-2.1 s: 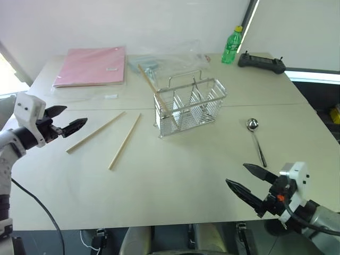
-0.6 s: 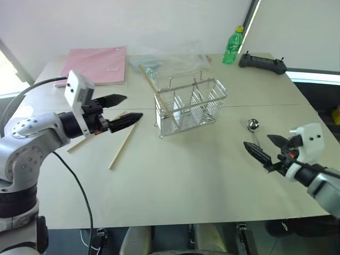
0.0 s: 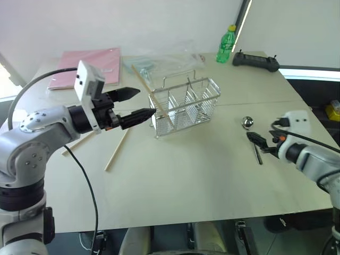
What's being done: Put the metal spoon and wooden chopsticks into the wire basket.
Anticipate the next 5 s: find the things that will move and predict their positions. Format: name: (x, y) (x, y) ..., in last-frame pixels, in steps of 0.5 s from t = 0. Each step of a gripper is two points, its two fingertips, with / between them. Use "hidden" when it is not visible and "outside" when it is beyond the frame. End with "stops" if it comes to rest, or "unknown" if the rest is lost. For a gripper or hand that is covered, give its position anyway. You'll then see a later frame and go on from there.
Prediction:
metal spoon: (252, 138) (252, 138) (252, 138) (252, 138) (251, 138) (250, 137) (248, 136) (248, 135) (236, 108) (215, 64) (203, 59)
left gripper: (140, 91)/(157, 110) (141, 87)/(158, 106) (142, 82)/(159, 100) (141, 81)/(158, 99) (139, 79)/(157, 97) (138, 76)/(156, 94) (140, 84)/(155, 105) (144, 106)/(152, 133) (146, 115)/(150, 145) (146, 111)/(151, 140) (140, 105)/(147, 132)
right gripper: (269, 131)/(246, 133) (260, 130)/(238, 134) (255, 129)/(234, 133) (250, 134)/(230, 136) (252, 135)/(234, 136) (254, 136)/(238, 136) (250, 136)/(244, 137) (249, 134)/(246, 135) (238, 108)/(234, 109) (217, 66)/(214, 67) (211, 59)/(205, 62)

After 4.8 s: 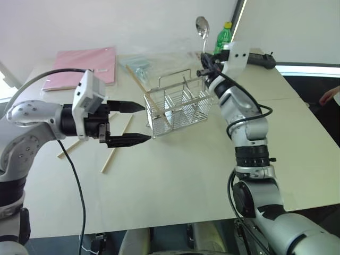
metal spoon: (203, 52) (203, 70) (203, 88) (205, 92) stops
left gripper: (146, 108)/(151, 137) (132, 99)/(141, 125) (119, 90)/(131, 112) (99, 96)/(111, 113) (108, 104)/(119, 120) (111, 107)/(122, 121) (111, 110)/(117, 118) (110, 112)/(113, 115) (107, 110)/(114, 118) (103, 108)/(113, 117) (99, 106)/(109, 114)
right gripper: (206, 53)/(202, 54) (218, 68)/(209, 76) (231, 82)/(217, 98) (224, 127)/(216, 149) (220, 132)/(210, 154) (222, 128)/(210, 149) (226, 127)/(213, 147) stops

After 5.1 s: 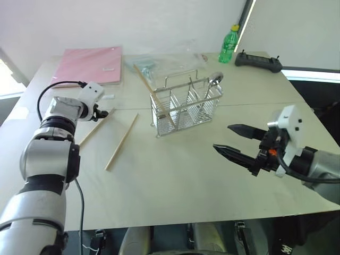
wooden chopstick: (91, 132) (91, 132) (90, 132) (91, 132) (92, 131) (92, 131) (92, 131) (90, 132) (94, 129) (121, 93) (147, 57)
left gripper: (98, 106)/(108, 113) (100, 109)/(107, 114) (103, 113)/(106, 115) (102, 111)/(106, 115) (101, 108)/(108, 115) (104, 106)/(111, 114) (106, 109)/(113, 116) (106, 113)/(108, 115) (110, 108)/(112, 110) (129, 66)/(132, 68) (149, 25)/(152, 25)
right gripper: (227, 126)/(212, 145) (229, 133)/(215, 151) (229, 136)/(216, 155) (229, 135)/(215, 155) (228, 134)/(215, 153) (228, 134)/(215, 153) (230, 135)/(217, 154) (232, 133)/(218, 151) (231, 133)/(217, 151) stops

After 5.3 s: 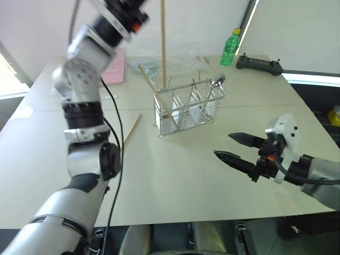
wooden chopstick: (163, 35) (176, 52) (156, 98) stops
wooden chopstick: (124, 141) (124, 141) (124, 141) (124, 141) (124, 141) (124, 141) (125, 141) (117, 138) (111, 114) (113, 70) (147, 18)
left gripper: (160, 0)/(164, 0) (180, 4)/(185, 6) (163, 0)/(183, 0) (99, 22)/(104, 24) (119, 74)/(126, 85) (132, 107)/(140, 123) (135, 114)/(140, 123) (135, 118)/(138, 122) (121, 93)/(124, 95) (107, 67)/(109, 69) outside
right gripper: (228, 135)/(214, 151) (233, 134)/(217, 149) (233, 134)/(217, 150) (228, 139)/(214, 154) (225, 138)/(209, 152) (223, 140)/(207, 154) (224, 145)/(208, 159) (224, 144)/(208, 159) (224, 142)/(209, 158) (224, 141)/(210, 156) (227, 140)/(213, 156)

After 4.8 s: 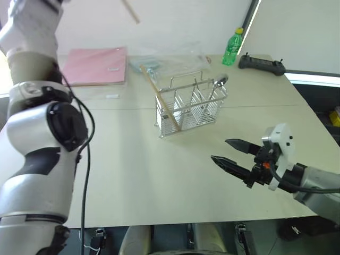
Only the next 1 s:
wooden chopstick: (129, 8) (174, 33) (166, 96)
left gripper: outside (171, 0)/(176, 0) (177, 33)/(193, 40)
right gripper: (225, 140)/(210, 156) (231, 141)/(216, 156) (232, 143)/(216, 157)

